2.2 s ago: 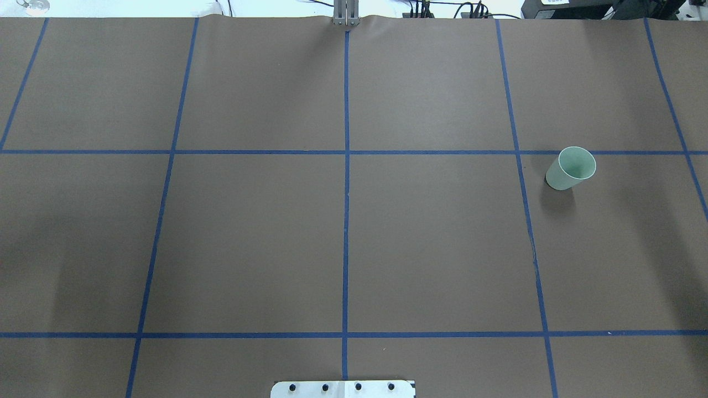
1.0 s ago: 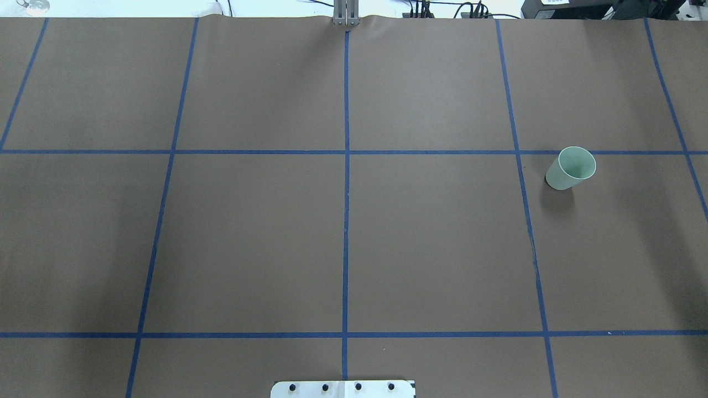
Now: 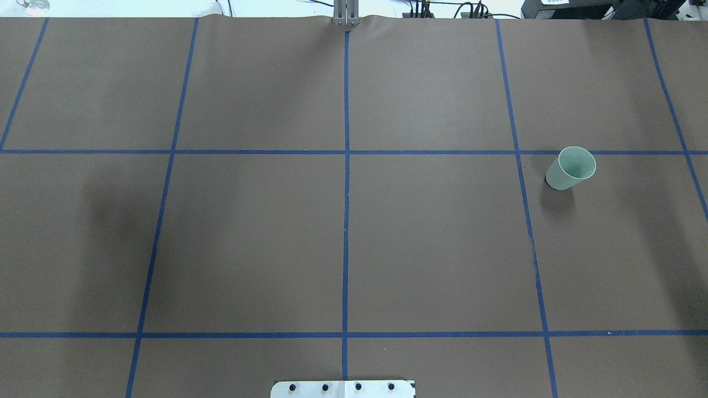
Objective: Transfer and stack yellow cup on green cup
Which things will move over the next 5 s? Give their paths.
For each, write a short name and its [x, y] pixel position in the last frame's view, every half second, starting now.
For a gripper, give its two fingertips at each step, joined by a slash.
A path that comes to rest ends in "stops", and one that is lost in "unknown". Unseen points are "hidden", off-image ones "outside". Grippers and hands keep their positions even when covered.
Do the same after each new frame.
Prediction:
yellow cup: hidden [44, 61] [108, 71] [208, 119] [281, 161] [304, 183] [311, 190] [333, 208] [347, 208] [365, 206] [373, 208]
robot's left gripper: outside [27, 59]/[63, 52] [106, 59]/[138, 62] [212, 107]/[240, 118] [290, 153]/[316, 169] [305, 169]/[331, 186] [313, 176]/[335, 198] [339, 193]/[356, 221] [354, 193]/[371, 222] [371, 190]/[388, 220] [381, 194]/[398, 224]
robot's right gripper: outside outside outside outside outside [581, 111]/[619, 114] [486, 128]/[525, 130] [443, 143]/[481, 141] [420, 155]/[456, 150] [398, 171]/[433, 163] [391, 184]/[426, 175]

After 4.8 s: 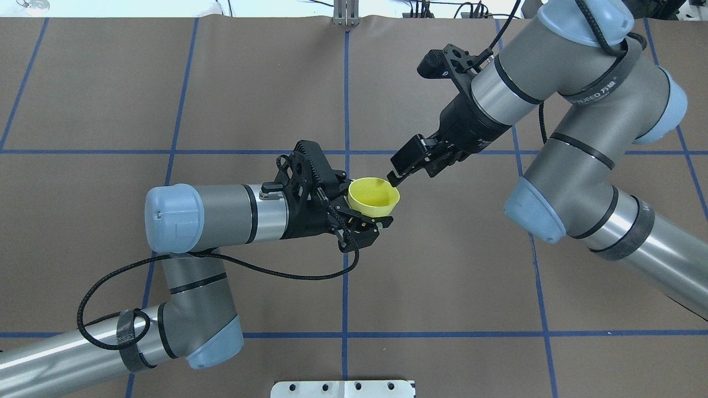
yellow cup: [370, 206] [379, 211] [382, 211] [384, 211] [384, 211] [384, 211] [384, 211] [384, 211] [386, 211] [388, 209] [396, 208]
robot's left gripper: [376, 191]/[393, 221] [386, 196]/[402, 227] [390, 197]/[407, 227] [390, 197]/[407, 227] [391, 196]/[408, 226] [391, 196]/[408, 226] [390, 197]/[407, 227] [390, 197]/[407, 227] [391, 197]/[408, 226] [394, 186]/[417, 223] [392, 180]/[418, 221]
robot's right gripper: [392, 181]/[427, 173] [392, 186]/[423, 179] [390, 193]/[419, 186] [391, 200]/[419, 193] [392, 209]/[412, 204] [398, 213]/[411, 209] [401, 213]/[410, 210] [401, 213]/[410, 211] [403, 213]/[408, 211] [403, 212]/[408, 211] [411, 211]/[414, 211]

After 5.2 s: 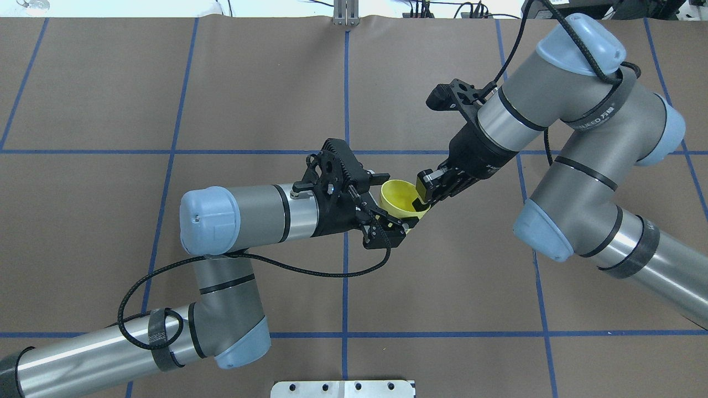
yellow cup: [400, 208] [420, 198] [448, 165] [494, 123] [535, 113] [576, 129] [586, 144] [588, 150] [588, 152] [579, 160] [575, 164]
robot's left gripper: [392, 180]/[418, 220] [392, 180]/[418, 220] [388, 182]/[414, 220] [350, 163]/[380, 194] [294, 131]/[326, 155] [259, 114]/[292, 135] [248, 116]/[282, 137] [247, 117]/[280, 138] [245, 118]/[278, 139] [236, 116]/[269, 136] [169, 98]/[201, 119]
robot's right gripper: [417, 209]/[420, 208] [431, 197]/[433, 197] [464, 161]/[466, 161] [511, 118]/[512, 118] [555, 110]/[557, 110] [597, 127]/[599, 126] [604, 139]/[606, 139] [605, 145]/[607, 145] [606, 147]/[608, 146] [596, 148]/[619, 144] [621, 139]/[662, 134]

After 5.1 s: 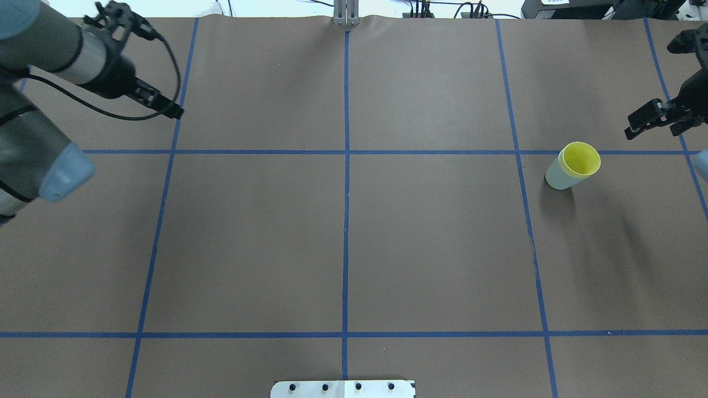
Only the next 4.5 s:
robot's left gripper: [147, 93]/[179, 114] outside/[14, 88] outside outside outside outside outside stops
robot's right gripper: [628, 137]/[670, 133] [674, 133]/outside outside outside outside outside outside outside stops

